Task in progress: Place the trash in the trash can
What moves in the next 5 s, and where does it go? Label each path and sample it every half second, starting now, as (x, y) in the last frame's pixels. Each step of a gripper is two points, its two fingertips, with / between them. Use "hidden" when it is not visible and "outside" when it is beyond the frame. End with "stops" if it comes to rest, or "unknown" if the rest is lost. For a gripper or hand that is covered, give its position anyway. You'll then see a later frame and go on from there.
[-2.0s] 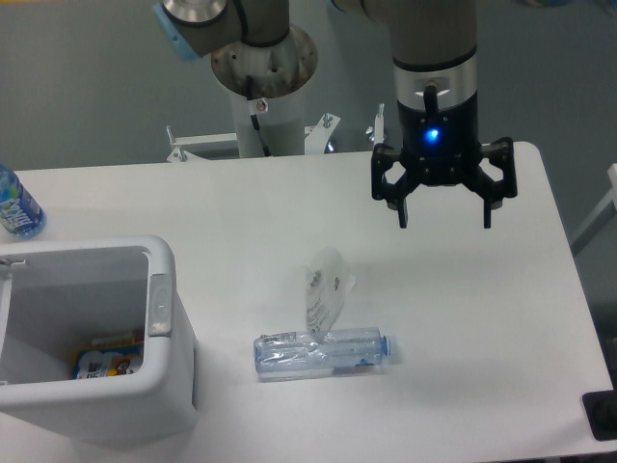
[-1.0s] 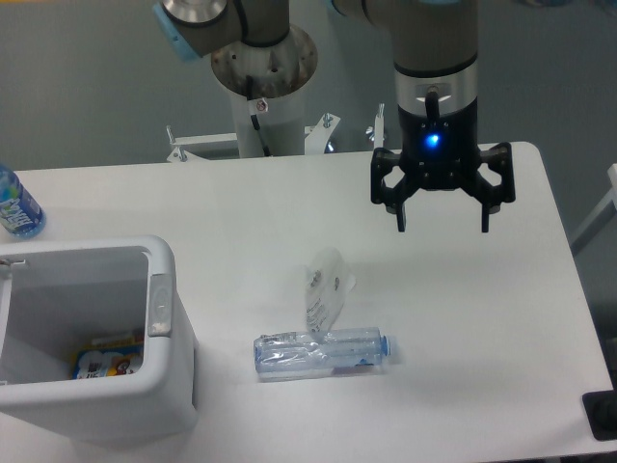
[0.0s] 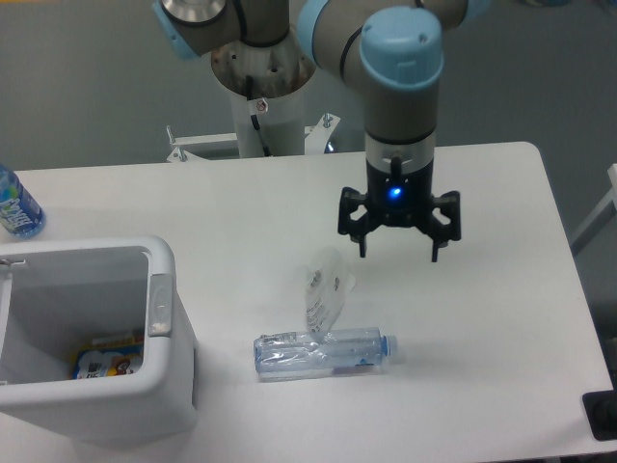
white plastic wrapper: (327, 290) (327, 290) (327, 290) (326, 291) (326, 291) (336, 287) (345, 283) (358, 280) (375, 283) (355, 281) (265, 277)
gripper: (433, 256)/(367, 253) (395, 270)/(337, 257) (358, 280)/(309, 259) (339, 282)/(293, 259) (326, 288)/(302, 277) (319, 279)/(319, 279) (336, 255)/(336, 255) (358, 250)/(358, 250) (380, 249)/(380, 249) (368, 251)/(368, 251) (265, 243)/(265, 243)

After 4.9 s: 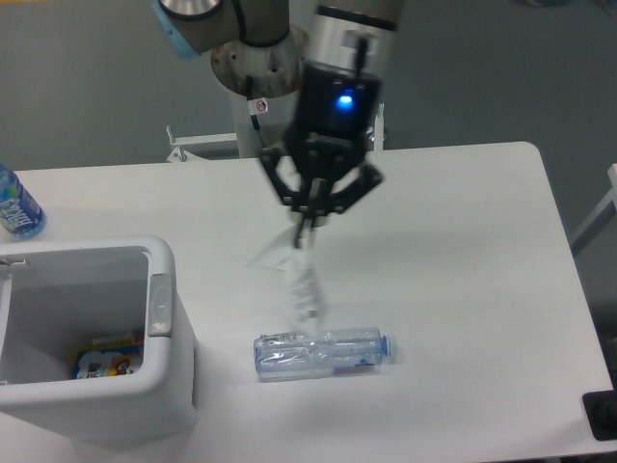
white plastic wrapper: (297, 277) (152, 279) (91, 291) (80, 320) (102, 341) (101, 346) stops
gripper: (304, 242)/(304, 242) (152, 243)/(152, 243) (77, 246)/(77, 246) (73, 280)/(69, 278) (109, 300)/(41, 268) (250, 305)/(176, 288) (391, 309)/(324, 303) (399, 319)/(336, 303) (385, 349)/(320, 335) (367, 352)/(312, 329) (325, 353)/(292, 316)

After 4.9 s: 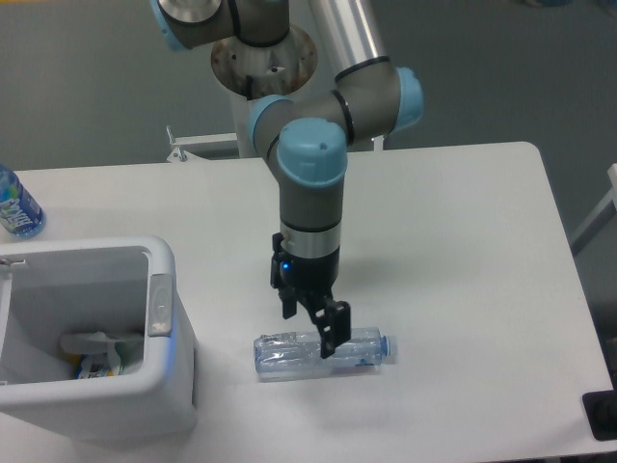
clear plastic bottle: (323, 353) (323, 353) (323, 353) (323, 353) (323, 353) (323, 352) (322, 348) (322, 345) (329, 328) (329, 326) (349, 313)
gripper: (330, 352)/(295, 315) (294, 351)/(266, 311) (292, 348)/(268, 307) (300, 359)/(276, 318) (304, 373)/(280, 331) (301, 372)/(278, 330) (298, 371)/(277, 329) (295, 367)/(276, 331) (292, 364)/(278, 336) (293, 363)/(279, 337) (297, 366)/(282, 342)

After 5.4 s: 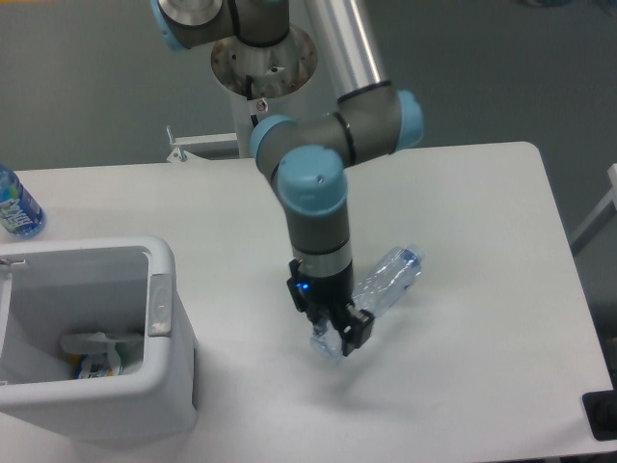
clear plastic bottle: (367, 302) (389, 321) (399, 331) (376, 333) (308, 325) (215, 315) (116, 306) (88, 314) (80, 326) (71, 339) (71, 337)
gripper: (348, 349)/(322, 331) (393, 369)/(351, 359) (423, 370)/(372, 365) (415, 368)/(359, 367) (341, 362)/(280, 358) (221, 353)/(157, 342) (112, 339)/(51, 323) (40, 341)/outside (41, 366)/outside (54, 382)/outside (67, 390)/(6, 367)

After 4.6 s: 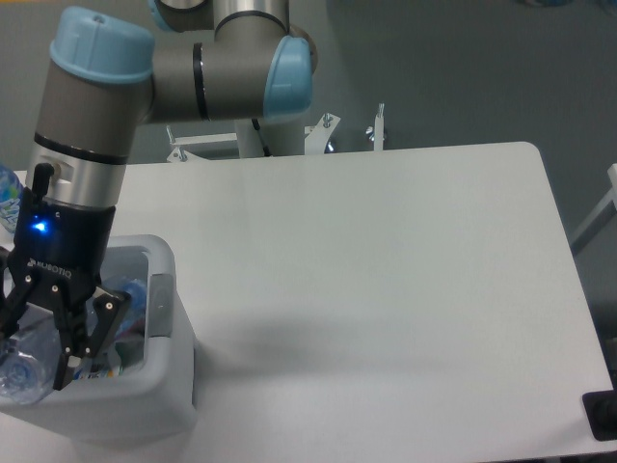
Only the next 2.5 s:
gripper: (58, 386)/outside (70, 391)/(9, 368) (72, 387)/(11, 364) (192, 380)/(108, 364) (444, 324)/(354, 337) (498, 239)/(420, 240)

